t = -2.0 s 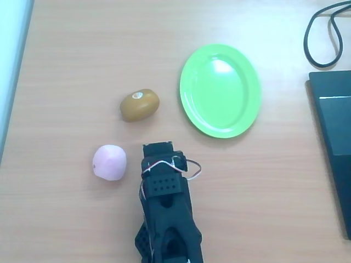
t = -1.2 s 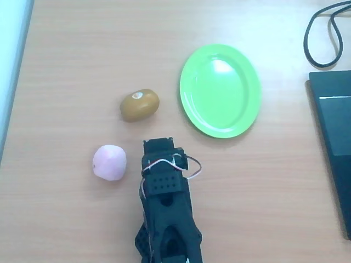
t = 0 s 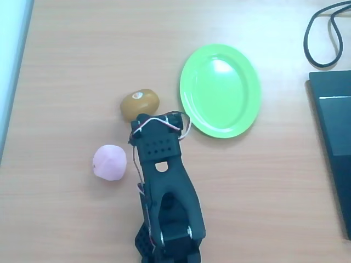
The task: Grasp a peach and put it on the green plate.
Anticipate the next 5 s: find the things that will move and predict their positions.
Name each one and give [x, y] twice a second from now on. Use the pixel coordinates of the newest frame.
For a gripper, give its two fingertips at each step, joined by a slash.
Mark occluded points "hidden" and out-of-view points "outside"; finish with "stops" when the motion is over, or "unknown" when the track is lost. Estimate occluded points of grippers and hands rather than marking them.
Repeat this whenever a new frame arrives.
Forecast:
pink peach: [110, 163] [110, 163] [110, 163] [110, 163] [110, 163] [110, 163] [110, 163] [114, 165] [119, 166] [119, 163] [116, 138]
black robot gripper: [149, 157]/[157, 155] [146, 164]/[160, 162] [124, 163]/[153, 160] [102, 161]/[147, 157] [95, 158]/[141, 156] [93, 155]/[135, 156] [96, 157]/[135, 161] [97, 162]/[135, 164] [101, 165]/[136, 165] [102, 161]/[137, 162] [99, 133]/[134, 138]

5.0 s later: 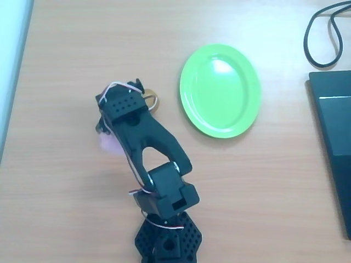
pink peach: [116, 138] [138, 106] hidden [216, 82] [218, 84] [222, 88] [226, 91] stops
black robot gripper: [99, 133]/[134, 138] [123, 101]/[155, 108] [154, 88]/[184, 100] [188, 77]/[216, 93] [204, 75]/[230, 92] [209, 78]/[233, 96] [213, 80]/[237, 99] [209, 79]/[236, 99] [204, 73]/[233, 93] [194, 65]/[222, 84] [177, 69]/[201, 82]

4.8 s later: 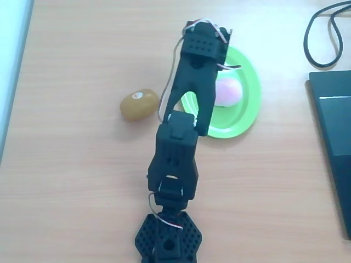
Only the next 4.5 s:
black robot gripper: [185, 64]/[211, 80] [163, 75]/[186, 84] [147, 92]/[164, 95] [153, 129]/[162, 129] [157, 152]/[164, 152] [159, 163]/[166, 162] [161, 168]/[167, 168] stops

